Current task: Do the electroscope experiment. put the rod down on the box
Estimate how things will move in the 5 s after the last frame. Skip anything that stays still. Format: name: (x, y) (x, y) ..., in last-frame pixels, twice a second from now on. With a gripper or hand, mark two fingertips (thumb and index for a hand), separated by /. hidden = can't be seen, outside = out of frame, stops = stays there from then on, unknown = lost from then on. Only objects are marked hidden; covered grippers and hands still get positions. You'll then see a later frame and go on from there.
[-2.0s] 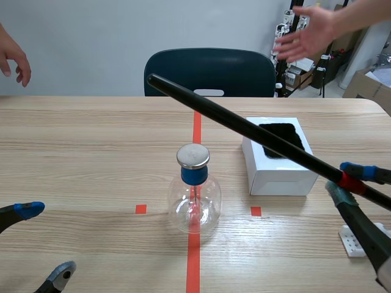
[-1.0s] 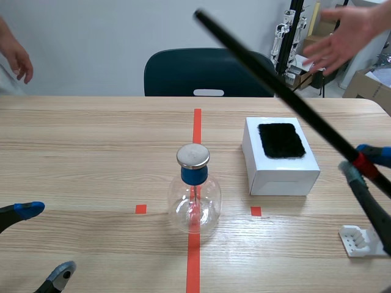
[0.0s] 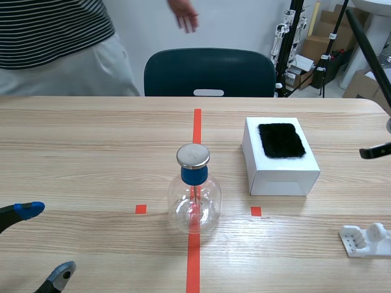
black rod with red band: (389, 96) (389, 82) (381, 143) (376, 162) (370, 170) (359, 178) (351, 190) (353, 196) (355, 202) (354, 202) (354, 199)
hand of person in striped shirt on the right: (197, 15)/(194, 31) outside outside outside outside outside (382, 34)/(365, 53) outside outside outside (221, 18)/(214, 37)
robot's right gripper: outside outside (385, 167)/outside (377, 177)/(383, 176) (375, 180)/(381, 179) (361, 187)/(367, 186) (353, 198)/(359, 197) (358, 211)/(364, 210) (357, 215)/(364, 215) (359, 213)/(365, 213) (357, 205)/(364, 205)

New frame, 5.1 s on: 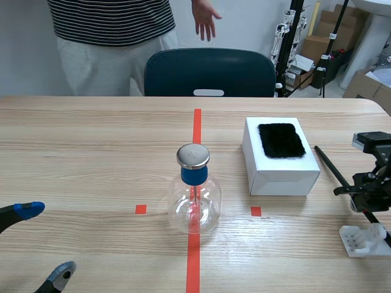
black rod with red band: (354, 198) (360, 196) (367, 198) (365, 202) stops
hand of person in striped shirt on the left: outside (19, 44)/(34, 65) (23, 45)/(37, 66) (19, 47)/(32, 66) (10, 44)/(19, 62) (2, 42)/(6, 58) (0, 41)/(9, 57) outside outside outside outside
hand of person in striped shirt on the right: (221, 18)/(214, 37) (231, 28)/(224, 44) (232, 27)/(225, 44) (236, 24)/(229, 42) outside outside outside outside outside (169, 15)/(164, 19) outside
robot's right gripper: (357, 205)/(364, 205) (352, 205)/(370, 205) (340, 206)/(383, 206) (337, 207)/(386, 206) (337, 207)/(386, 206) (337, 207)/(386, 206) (339, 204)/(388, 205) (345, 149)/outside (323, 120)/(373, 115) (324, 128)/(373, 121) (323, 128)/(373, 121)

